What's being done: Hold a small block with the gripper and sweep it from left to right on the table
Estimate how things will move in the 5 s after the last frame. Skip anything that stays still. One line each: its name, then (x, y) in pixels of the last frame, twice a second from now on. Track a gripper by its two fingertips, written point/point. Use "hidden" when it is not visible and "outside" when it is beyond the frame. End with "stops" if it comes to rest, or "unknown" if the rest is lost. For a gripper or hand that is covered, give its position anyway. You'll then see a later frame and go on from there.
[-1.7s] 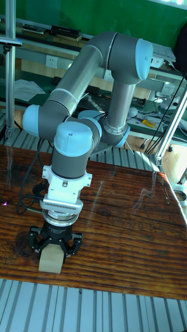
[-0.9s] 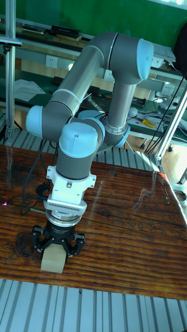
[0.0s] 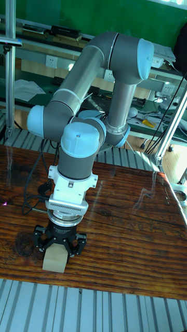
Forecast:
small wooden block: (56, 258) (57, 258) (58, 259) (59, 259) (60, 259) (61, 259) (62, 260) (62, 260) (62, 260) (63, 260) (65, 260)
black two-finger gripper: (44, 260)/(67, 263) (45, 260)/(68, 263) (46, 261)/(69, 263) (47, 261)/(71, 263) (48, 261)/(72, 264) (49, 262)/(73, 264) (50, 262)/(74, 264) (50, 262)/(74, 264) (50, 261)/(74, 264) (51, 261)/(75, 265) (53, 262)/(77, 265)

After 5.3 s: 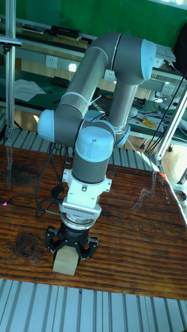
small wooden block: (66, 261) (68, 261) (70, 261) (71, 262) (73, 262) (76, 263) (79, 263) (82, 264) (85, 265) (88, 265) (91, 266)
black two-finger gripper: (54, 262)/(78, 265) (56, 262)/(80, 266) (58, 262)/(82, 266) (60, 263)/(83, 266) (62, 263)/(85, 267) (64, 264)/(88, 268) (67, 264)/(91, 268) (70, 265)/(94, 269) (73, 265)/(97, 270) (76, 266)/(99, 270) (79, 266)/(102, 271)

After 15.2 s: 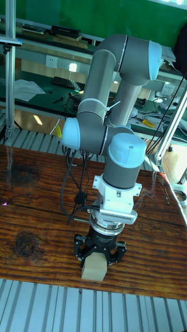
small wooden block: (94, 267) (95, 267) (95, 267) (95, 267) (96, 267) (96, 267) (97, 267) (97, 267) stops
black two-finger gripper: (82, 267)/(106, 269) (82, 267)/(106, 269) (82, 267)/(106, 269) (82, 267)/(107, 269) (83, 267)/(107, 269) (83, 267)/(108, 269) (84, 267)/(108, 269) (85, 267)/(109, 269) (85, 267)/(109, 269) stops

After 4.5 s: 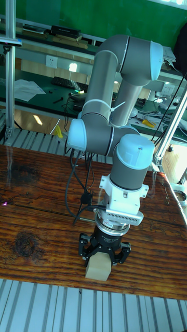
small wooden block: (98, 267) (99, 267) (99, 267) (100, 267) (101, 267) (102, 267) (102, 267) (103, 267) (103, 267) stops
black two-finger gripper: (86, 267)/(110, 269) (86, 267)/(111, 269) (87, 266)/(111, 269) (87, 266)/(111, 269) (88, 266)/(112, 269) (89, 266)/(113, 270) (89, 266)/(114, 270) (90, 266)/(114, 270) (91, 267)/(115, 270) stops

